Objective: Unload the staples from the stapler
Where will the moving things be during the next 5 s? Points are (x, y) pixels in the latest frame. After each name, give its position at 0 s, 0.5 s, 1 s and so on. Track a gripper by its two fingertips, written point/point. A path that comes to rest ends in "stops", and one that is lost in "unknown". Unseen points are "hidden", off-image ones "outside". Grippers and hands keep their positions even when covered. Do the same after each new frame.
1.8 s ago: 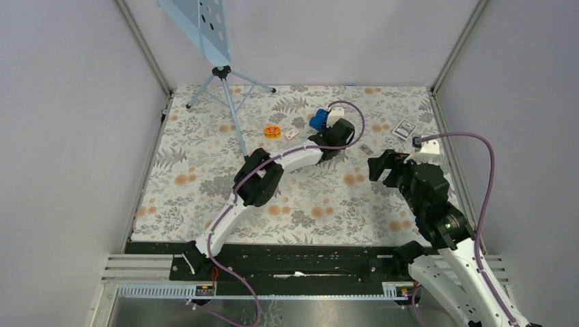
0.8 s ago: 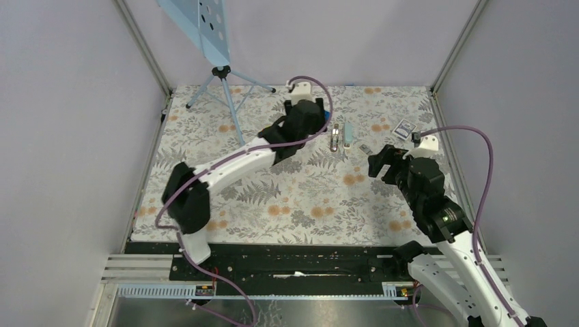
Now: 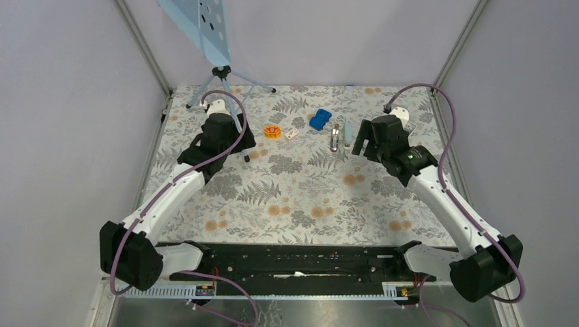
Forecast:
small grey staple tray: (365, 149) (365, 149) (365, 149) (365, 149) (365, 150) (366, 153) (364, 163) (347, 174) (329, 179) (320, 189) hidden
left gripper: (220, 117)/(242, 115) (218, 122)/(237, 119) (216, 122)/(234, 119) stops
right gripper: (355, 154)/(368, 159) (355, 149)/(367, 154) (358, 140)/(370, 146) (357, 129)/(369, 135) (357, 137)/(372, 144) (359, 145)/(373, 153) (357, 157)/(372, 165) (341, 173)/(354, 175) (323, 178)/(337, 179) (314, 191)/(326, 187) (308, 202)/(319, 196)

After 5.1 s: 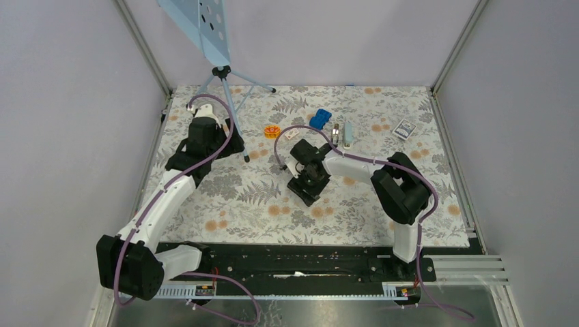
left gripper: (210, 121)/(229, 117) (209, 121)/(228, 118) (208, 121)/(226, 118) (207, 121)/(225, 118) (206, 121)/(224, 118) (205, 121)/(223, 118) (204, 121)/(222, 118) (211, 121)/(229, 118) (223, 121)/(242, 118) (236, 121)/(255, 117) (268, 124)/(284, 123)
right gripper: (306, 205)/(318, 198) (308, 204)/(318, 198) (312, 203)/(320, 197) (317, 202)/(324, 196) (320, 201)/(327, 195) (314, 201)/(322, 194) (311, 200)/(321, 193) (319, 192)/(330, 187) (334, 177)/(347, 178) (350, 163)/(365, 168) (349, 169)/(365, 174)

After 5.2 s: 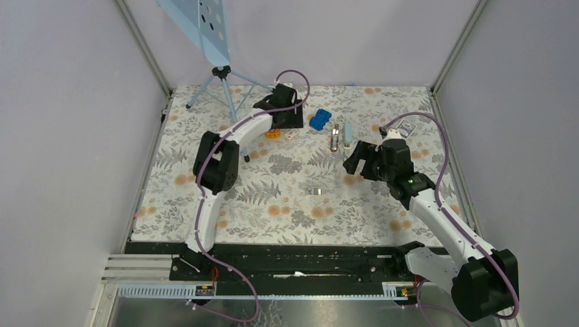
small white staple box: (291, 134) (291, 134) (291, 134) hidden hidden hidden (282, 193) (283, 195) hidden hidden hidden
left gripper: (284, 126)/(299, 126) (289, 126)/(306, 126) (287, 130)/(300, 131) (281, 144)/(295, 145) (276, 158)/(290, 159) (270, 172)/(284, 173) (276, 187)/(291, 189) (279, 190)/(296, 194) (277, 193)/(295, 198) (274, 200)/(290, 205) (273, 202)/(287, 206)
right gripper: (347, 173)/(365, 177) (347, 179)/(364, 183) (347, 180)/(364, 184) (346, 181)/(363, 185) (345, 182)/(362, 186) (344, 182)/(361, 187) (342, 182)/(360, 187) stops

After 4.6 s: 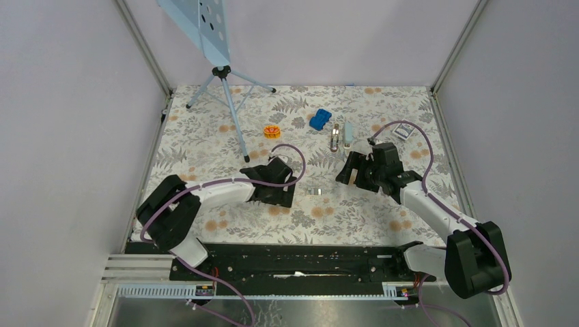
left gripper: (273, 202)/(289, 207) (272, 202)/(287, 206) (272, 202)/(286, 205) (269, 157)/(289, 157) (248, 134)/(268, 131) (230, 127)/(249, 122) (229, 130)/(247, 126) (228, 133)/(245, 130) stops
right gripper: (339, 182)/(357, 186) (339, 182)/(357, 186) (339, 182)/(357, 186) (338, 172)/(357, 178) (343, 167)/(360, 173) (340, 164)/(357, 169) (318, 161)/(340, 165) (297, 157)/(323, 161) (293, 163)/(318, 165) (294, 163)/(313, 163) (298, 163)/(309, 163)

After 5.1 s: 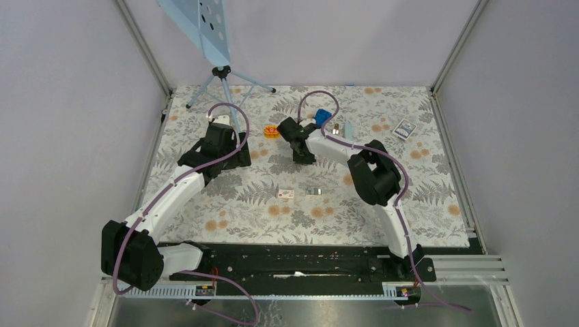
right gripper: (299, 163)/(308, 163) (309, 166)/(318, 166) (313, 173)/(322, 173) (313, 184)/(321, 184) (311, 185)/(319, 186) (311, 187)/(319, 188) (311, 188)/(319, 189) (312, 189)/(320, 190) stops

